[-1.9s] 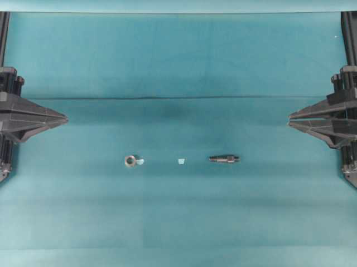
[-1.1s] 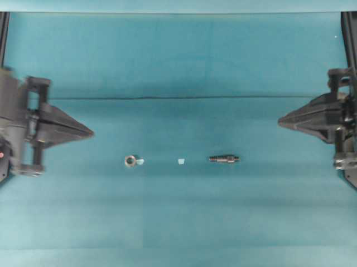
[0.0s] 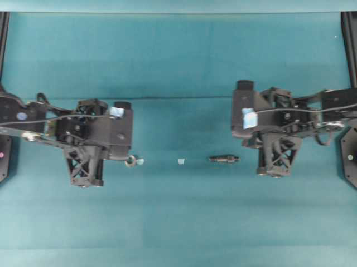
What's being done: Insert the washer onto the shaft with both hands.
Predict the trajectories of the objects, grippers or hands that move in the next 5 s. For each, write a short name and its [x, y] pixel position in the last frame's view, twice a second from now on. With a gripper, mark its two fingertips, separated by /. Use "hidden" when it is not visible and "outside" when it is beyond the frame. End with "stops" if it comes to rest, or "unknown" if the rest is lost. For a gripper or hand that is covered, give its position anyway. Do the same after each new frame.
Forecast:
robot's left gripper: [121, 153]/[121, 154] [123, 156]/[123, 156] [122, 152]/[121, 161] [124, 143]/[122, 173] [126, 146]/[126, 175] [130, 149]/[130, 177] [133, 148]/[133, 176] stops
robot's right gripper: [244, 143]/[244, 143] [235, 153]/[235, 153] [227, 161]/[227, 148] [230, 173]/[229, 139] [231, 173]/[230, 140] [230, 174]/[229, 141] [229, 174]/[228, 141] [228, 173]/[227, 140] [228, 172]/[228, 140] [229, 172]/[229, 140] [231, 172]/[231, 140]

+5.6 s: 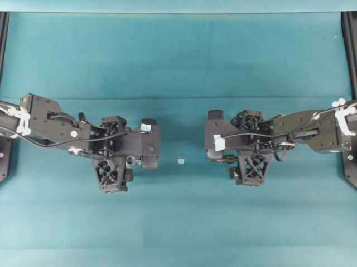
silver metal washer: [130, 161] [130, 161] [131, 162] [131, 162] [131, 162] [132, 162] [141, 160] [149, 157] [155, 157] [160, 157] [165, 157]
dark metal shaft: [224, 159] [224, 159] [224, 159] [224, 159] [224, 159] [223, 158] [219, 156] [213, 158] [211, 159] [210, 161] [208, 163]
robot's left gripper: [134, 150]/[134, 176] [135, 156]/[135, 169] [135, 158]/[135, 171] [135, 158]/[135, 171] [135, 158]/[135, 171] [135, 156]/[135, 169] [142, 152]/[142, 165] [152, 149]/[152, 163] [157, 148]/[157, 162] [165, 149]/[165, 163] [166, 149]/[167, 163]
robot's right gripper: [231, 172]/[231, 140] [231, 160]/[231, 154] [231, 159]/[231, 155] [231, 159]/[231, 155] [231, 159]/[231, 155] [229, 157]/[229, 153] [224, 156]/[224, 153] [219, 160]/[219, 157] [221, 161]/[222, 157] [218, 165]/[218, 161] [214, 166]/[214, 162]

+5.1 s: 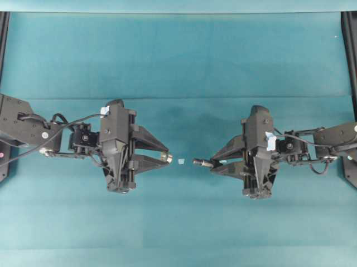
silver metal washer: [166, 157] [171, 161] [176, 163] [179, 163] [184, 165] [188, 167] [191, 168] stops
dark metal shaft: [208, 164] [201, 166] [198, 166] [195, 166] [192, 167] stops
robot's left gripper: [167, 149]/[167, 163] [171, 151]/[171, 165] [177, 155]/[177, 169] [179, 156]/[179, 170] [183, 157]/[182, 171] [187, 160]/[187, 174] [188, 163]/[188, 177] [193, 164]/[193, 178] [193, 165]/[193, 179] [193, 164]/[193, 178] [200, 154]/[200, 183]
robot's right gripper: [214, 166]/[214, 163] [206, 169]/[205, 165] [204, 169]/[204, 165] [201, 169]/[201, 165] [197, 169]/[197, 165] stops

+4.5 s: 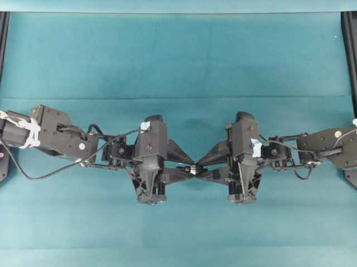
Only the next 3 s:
robot's left gripper: [193, 164]/[193, 178] [200, 154]/[200, 183] [185, 149]/[185, 180] [155, 147]/[153, 177] [144, 146]/[143, 176] stops

